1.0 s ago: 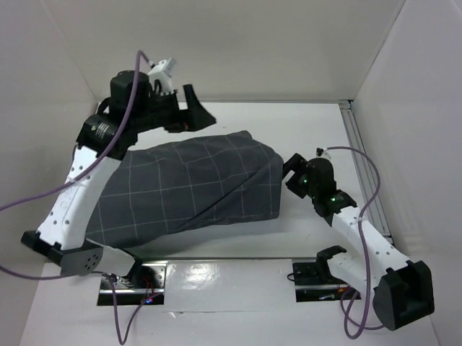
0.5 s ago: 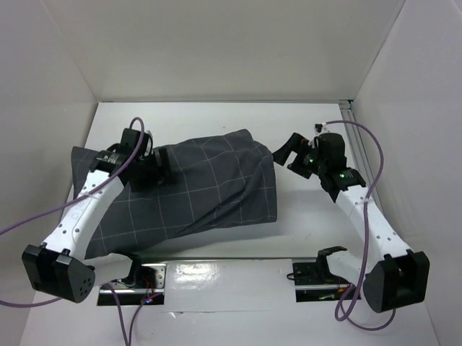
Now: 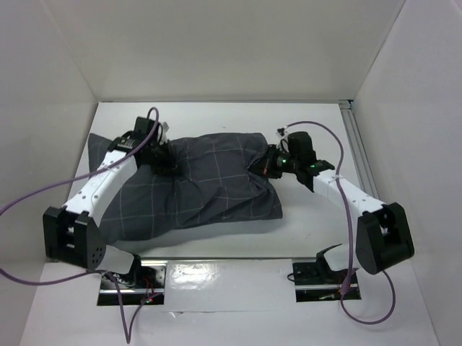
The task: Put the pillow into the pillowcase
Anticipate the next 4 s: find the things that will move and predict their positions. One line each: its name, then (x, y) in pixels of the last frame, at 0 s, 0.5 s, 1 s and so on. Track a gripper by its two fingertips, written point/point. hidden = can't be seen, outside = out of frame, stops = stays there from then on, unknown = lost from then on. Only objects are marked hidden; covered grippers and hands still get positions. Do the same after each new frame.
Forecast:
pillow in dark grey checked pillowcase: (179, 183) (218, 160) (219, 160) (220, 162) (220, 163) (216, 165) (215, 161) (218, 158) (220, 156)
robot's left gripper: (181, 173)/(181, 173) (187, 135)/(204, 130) (128, 158)/(149, 146) (140, 187)/(144, 184) (128, 187)/(129, 185) (115, 163)/(129, 146) (156, 151)/(171, 139) (156, 128)/(171, 116) (134, 110)/(151, 99)
robot's right gripper: (250, 170)/(250, 170) (290, 152)/(303, 159) (326, 157)/(344, 170) (314, 175)/(314, 175) (329, 187)/(330, 188) (308, 141)/(323, 152) (268, 149)/(286, 156) (277, 120)/(297, 128) (325, 97)/(351, 112)

